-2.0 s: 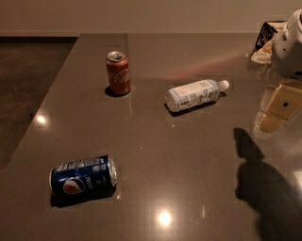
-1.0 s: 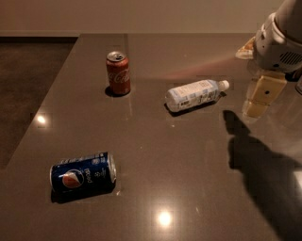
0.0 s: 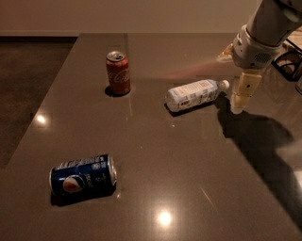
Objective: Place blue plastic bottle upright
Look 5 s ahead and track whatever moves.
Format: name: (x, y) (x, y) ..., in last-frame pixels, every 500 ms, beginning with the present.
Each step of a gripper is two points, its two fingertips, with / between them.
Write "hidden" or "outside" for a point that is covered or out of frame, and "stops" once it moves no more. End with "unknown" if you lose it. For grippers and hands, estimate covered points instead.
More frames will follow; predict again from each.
clear plastic bottle with blue label: (195, 95) (195, 95) (195, 95) (195, 95) (195, 93) (194, 90) (193, 85) (196, 79) (201, 73) (201, 70) (202, 67)
robot gripper with yellow fingers: (235, 111)/(218, 59) (229, 109)/(210, 62) (222, 110)/(202, 66) (218, 112)/(197, 71) (211, 108)/(197, 77) (205, 101)/(197, 79) (204, 95)/(195, 73) (210, 88)/(195, 67) (214, 80)/(196, 62) (215, 76)/(195, 59) (217, 72)/(193, 55)

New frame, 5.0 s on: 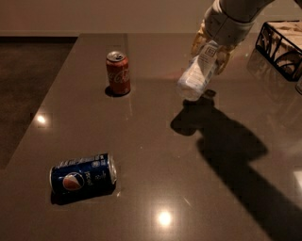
clear plastic bottle with blue label: (202, 67) (207, 62) (212, 58) (217, 55) (213, 54) (207, 55) (203, 56) (199, 59) (196, 63) (193, 66) (193, 68)
robot gripper with yellow fingers: (217, 72)/(193, 55) (220, 69)/(198, 50) (225, 64)/(202, 43) (230, 59)/(206, 37) (226, 57)/(202, 36) (220, 57)/(195, 40) (218, 58)/(191, 42) (212, 60)/(187, 46) (209, 61)/(183, 49) (206, 61)/(181, 53) (206, 62)/(179, 55)

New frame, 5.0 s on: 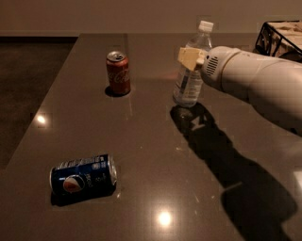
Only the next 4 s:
clear plastic bottle with blue label: (193, 68) (192, 70) (193, 73) (195, 76) (194, 78) (192, 79) (191, 80) (187, 80) (183, 82)
robot gripper with yellow fingers: (206, 62)/(179, 55) (206, 62)/(178, 58) (208, 62)/(179, 60) (210, 64)/(181, 63) (210, 65)/(180, 65) (209, 67)/(178, 67) (207, 69)/(176, 69) (209, 67)/(169, 69) (220, 67)/(152, 73)

